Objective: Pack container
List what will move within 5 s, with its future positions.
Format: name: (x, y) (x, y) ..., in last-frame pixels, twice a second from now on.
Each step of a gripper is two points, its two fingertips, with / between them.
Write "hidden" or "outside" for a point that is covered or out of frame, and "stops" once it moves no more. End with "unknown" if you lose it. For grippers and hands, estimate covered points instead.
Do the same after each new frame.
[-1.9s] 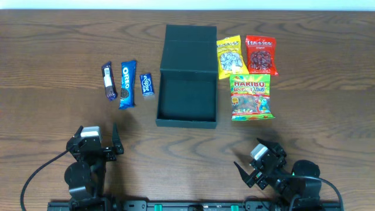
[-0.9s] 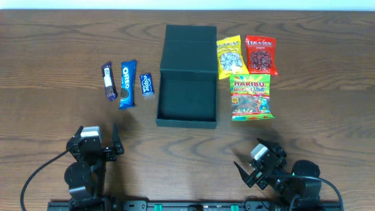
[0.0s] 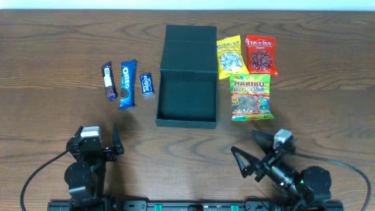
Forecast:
green Haribo gummy bag: (251, 97) (251, 97) (251, 97) (251, 97) (251, 97) (245, 96) (241, 93) (224, 91) (196, 90) (188, 92) (192, 96)
right gripper: (232, 148)/(254, 131) (238, 136)/(251, 133) (231, 107)/(253, 103) (237, 105)/(260, 102) (243, 102)/(267, 100) (242, 102)/(258, 100) (241, 99)/(251, 98) (224, 97)/(232, 95) (196, 97)/(203, 94) (185, 97)/(195, 93) (186, 96)/(201, 91)

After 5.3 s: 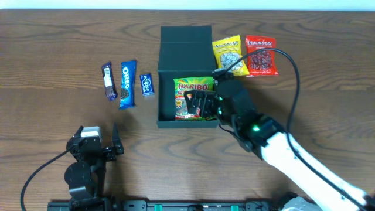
blue Oreo pack: (128, 84) (128, 84) (128, 84) (128, 84) (128, 84) (128, 84) (128, 84) (129, 84) (130, 84) (120, 69) (157, 84)
left gripper: (81, 126)/(115, 124) (81, 126)/(115, 124) (81, 126)/(115, 124) (106, 123)/(134, 124) (101, 104)/(131, 107) (108, 84)/(136, 84) (115, 86)/(137, 86) (119, 86)/(135, 86) (123, 87)/(134, 87) (114, 74)/(127, 74) (151, 89)/(163, 91)
right gripper: (186, 96)/(204, 90) (217, 100)/(243, 94) (229, 128)/(254, 120) (230, 130)/(255, 122) (234, 134)/(260, 128) (241, 147)/(267, 141) stops

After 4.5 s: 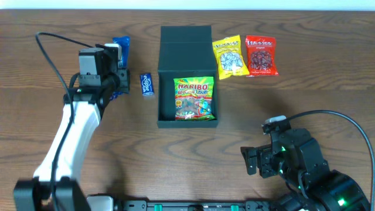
blue Oreo pack: (120, 68) (160, 85) (172, 95) (170, 99) stops
left gripper: (114, 73)/(126, 73) (154, 90)/(166, 92) (166, 94)/(181, 96) (155, 93)/(177, 95) (128, 101)/(157, 102) (116, 112)/(147, 113) (116, 111)/(147, 112) (118, 110)/(149, 111) (120, 110)/(151, 111) stops
right gripper: (241, 148)/(268, 142) (241, 148)/(268, 142) (241, 148)/(268, 142) (241, 148)/(268, 142) (239, 144)/(266, 138) (234, 125)/(262, 119) (239, 88)/(267, 84) (254, 59)/(279, 59) (255, 58)/(276, 59) (257, 60)/(272, 61) (260, 58)/(269, 60)

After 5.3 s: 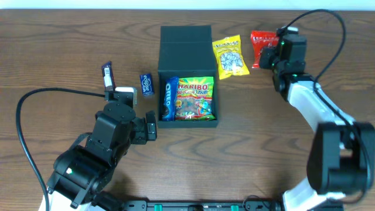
red Hacks candy bag: (267, 50) (228, 60) (201, 74) (195, 87) (193, 91) stops
right gripper: (262, 55)/(270, 56) (233, 63)/(239, 61) (209, 74)/(214, 70) (201, 82)/(206, 78) (204, 89)/(201, 76) (200, 95)/(198, 84) (199, 96)/(199, 88) (216, 67)/(211, 43) (224, 62)/(232, 47) (222, 64)/(242, 57) (224, 66)/(237, 60)

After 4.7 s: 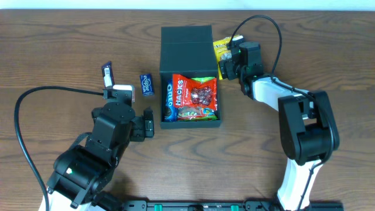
yellow Hacks candy bag: (231, 57) (231, 53) (236, 56) (229, 51) (197, 84) (191, 102) (194, 105) (197, 103) stops
left gripper: (115, 107)/(148, 107) (115, 107)/(148, 107) (115, 107)/(148, 107) (114, 105)/(148, 105) (98, 105)/(139, 105) (94, 106)/(136, 106) stops
right gripper: (221, 67)/(240, 60) (225, 65)/(234, 61) (231, 67)/(238, 64) (232, 61)/(237, 57) (205, 88)/(209, 83) (198, 105)/(201, 99) (200, 109)/(202, 103) (203, 109)/(204, 100) (210, 103)/(208, 88) (229, 99)/(228, 89) (229, 103)/(228, 93)

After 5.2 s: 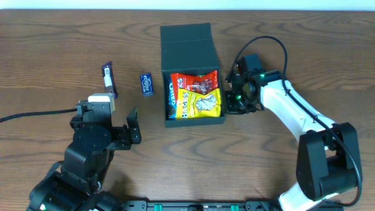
purple chocolate bar: (109, 81) (109, 81) (109, 81) (109, 81) (109, 81) (109, 81) (108, 76) (106, 56) (168, 76) (171, 94) (169, 98)
left gripper: (94, 107)/(135, 107) (90, 107)/(132, 107) (104, 96)/(139, 97) (91, 76)/(116, 75) (100, 81)/(120, 80) (103, 83)/(117, 82) (105, 79)/(114, 78) (103, 62)/(112, 61) (163, 80)/(171, 82) (167, 92)/(177, 94) (164, 87)/(178, 89)
right gripper: (227, 105)/(226, 96) (226, 106)/(226, 96) (240, 82)/(240, 70) (234, 59)/(224, 41) (219, 74)/(215, 70) (219, 73)/(216, 69) (220, 72)/(216, 68) (221, 70)/(217, 66) stops

